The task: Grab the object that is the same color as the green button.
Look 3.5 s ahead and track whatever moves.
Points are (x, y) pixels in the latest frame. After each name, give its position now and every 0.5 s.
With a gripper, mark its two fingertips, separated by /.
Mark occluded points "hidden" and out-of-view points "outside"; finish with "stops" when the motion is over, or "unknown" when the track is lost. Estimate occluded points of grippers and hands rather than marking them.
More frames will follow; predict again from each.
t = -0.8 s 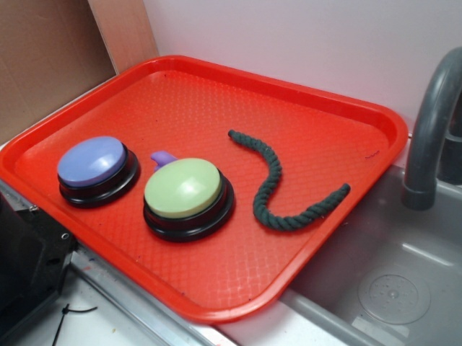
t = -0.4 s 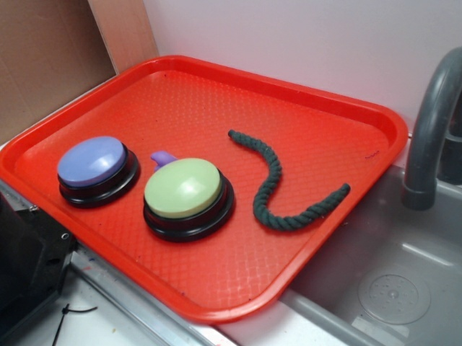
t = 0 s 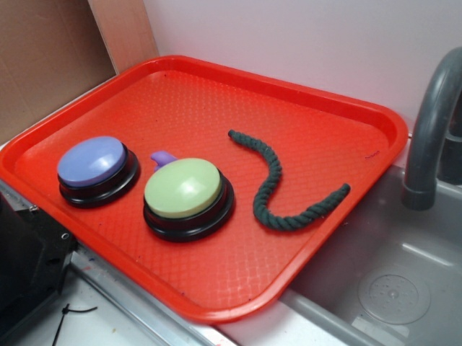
dark green rope: (269, 189) (269, 189) (269, 189) (268, 189) (267, 190) (257, 182) (210, 140) (162, 98)
robot's right gripper: outside (103, 23)/(163, 15) (202, 97)/(265, 84) (233, 148)/(292, 140) (250, 164)/(302, 158) (260, 164)/(288, 161) (240, 134)/(257, 133) (179, 32)/(194, 32)

